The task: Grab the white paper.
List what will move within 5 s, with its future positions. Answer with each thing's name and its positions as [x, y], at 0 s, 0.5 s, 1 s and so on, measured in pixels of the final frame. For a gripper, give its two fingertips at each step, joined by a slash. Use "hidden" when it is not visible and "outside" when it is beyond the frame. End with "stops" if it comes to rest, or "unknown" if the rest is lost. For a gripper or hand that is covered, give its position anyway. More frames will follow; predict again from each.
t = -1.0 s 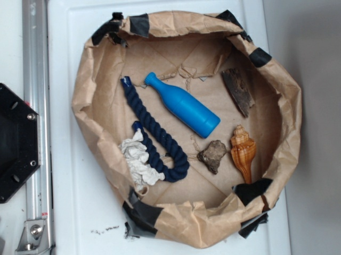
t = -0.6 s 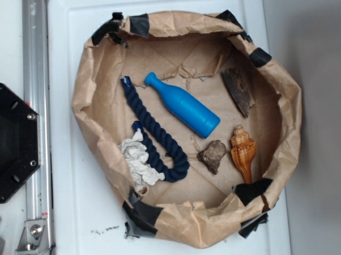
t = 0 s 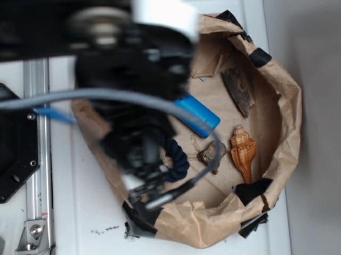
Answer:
crumpled white paper: hidden [139, 161] hidden hidden hidden hidden [145, 164] [145, 164] [143, 168] [144, 146] [141, 110]
dark blue rope: [155, 137] [155, 137] [158, 137] [160, 137] [161, 137] [162, 137] [162, 137] [162, 137] [162, 137] [167, 134] [163, 142]
robot's right gripper: [107, 112]/[134, 180] [123, 132]/[148, 182] [125, 161]/[145, 205] [132, 172]/[144, 202] [157, 146]/[165, 171] [174, 96]/[179, 113] [148, 108]/[159, 139] [135, 141]/[156, 187] [144, 155]/[158, 186] [170, 119]/[176, 150] [167, 76]/[171, 116]

